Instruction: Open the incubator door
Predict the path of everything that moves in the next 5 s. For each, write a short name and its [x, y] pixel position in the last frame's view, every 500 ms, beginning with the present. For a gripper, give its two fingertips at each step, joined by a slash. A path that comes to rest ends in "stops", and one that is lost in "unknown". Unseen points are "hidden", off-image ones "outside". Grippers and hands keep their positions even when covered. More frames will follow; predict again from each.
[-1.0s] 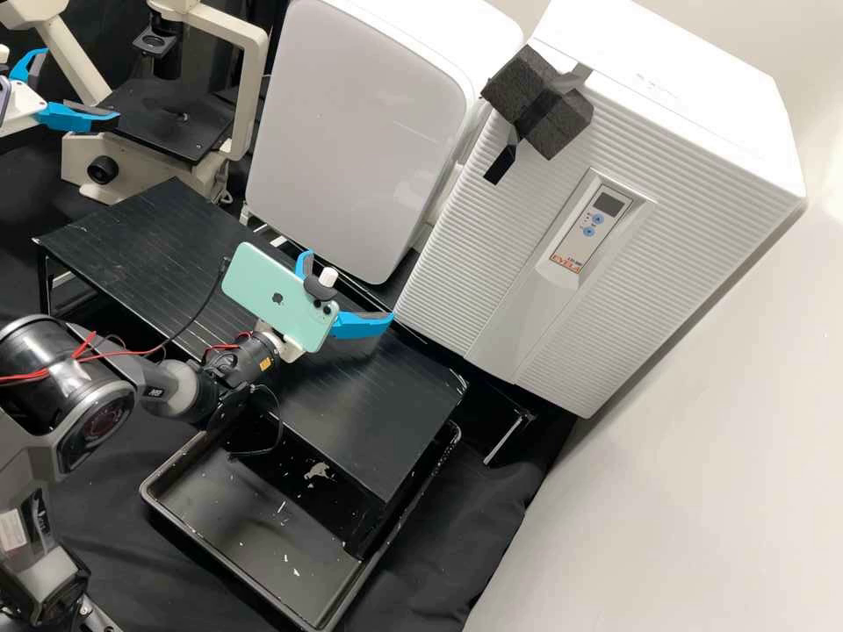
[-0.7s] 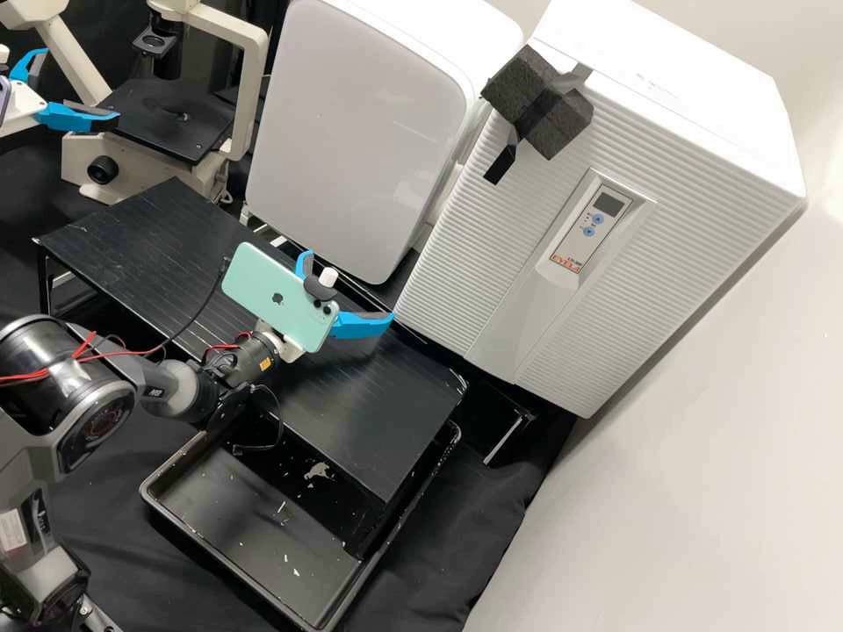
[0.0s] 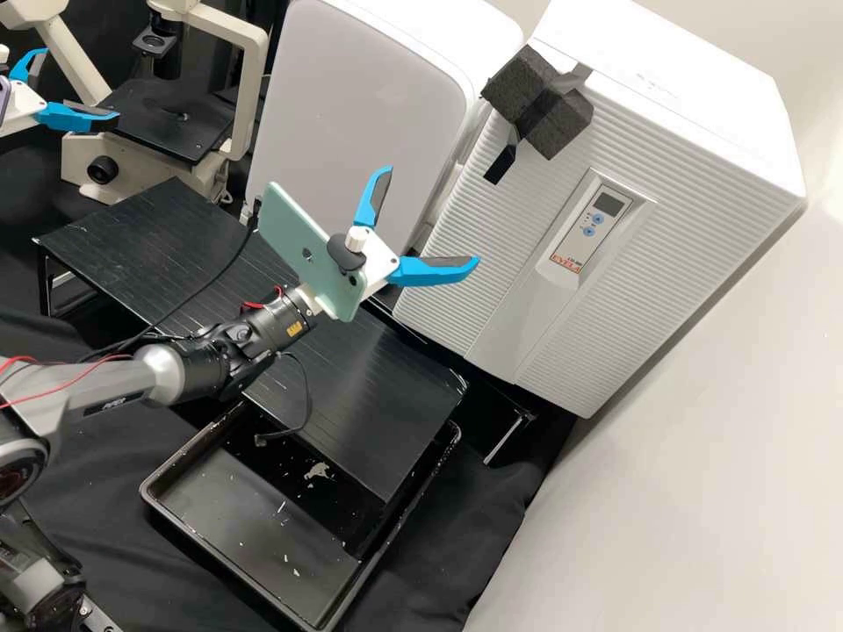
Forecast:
white ribbed incubator door: [576, 245] [576, 245] [576, 245] [576, 245] [576, 245] [576, 245] [576, 245] [576, 245] [575, 246] [575, 253] [575, 264]
right gripper: [391, 167]/[479, 259] [407, 133]/[474, 236] [445, 161]/[493, 266] [453, 184]/[495, 288] [454, 183]/[495, 280] [455, 181]/[493, 262] [455, 181]/[488, 245] [456, 180]/[483, 231] [454, 186]/[481, 231] [450, 205]/[474, 244] [447, 235]/[466, 272]

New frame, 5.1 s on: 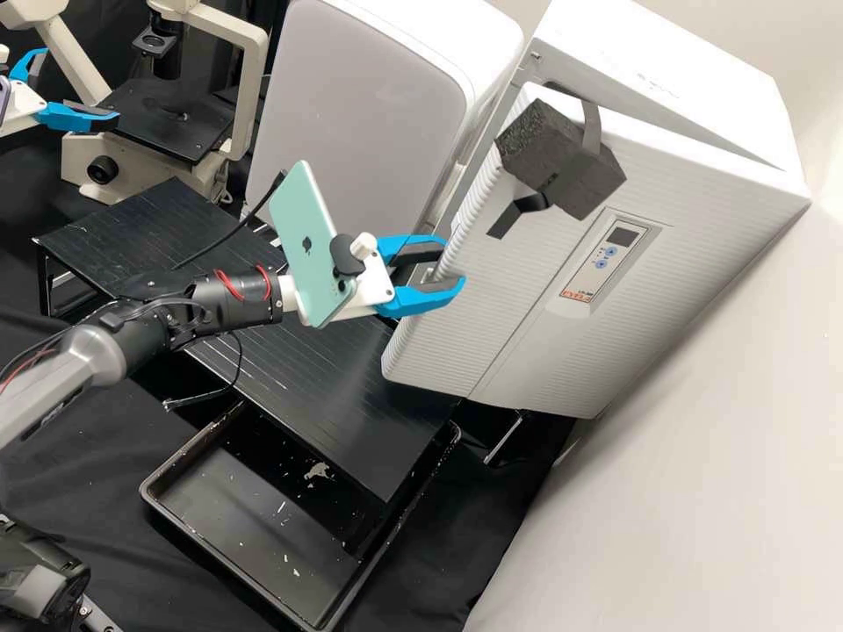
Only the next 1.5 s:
white ribbed incubator door: [576, 266] [597, 323] [598, 323] [589, 306]
right gripper: [447, 241]/[465, 278] [501, 346]/[497, 403] [497, 300]/[499, 383] [445, 207]/[484, 282]

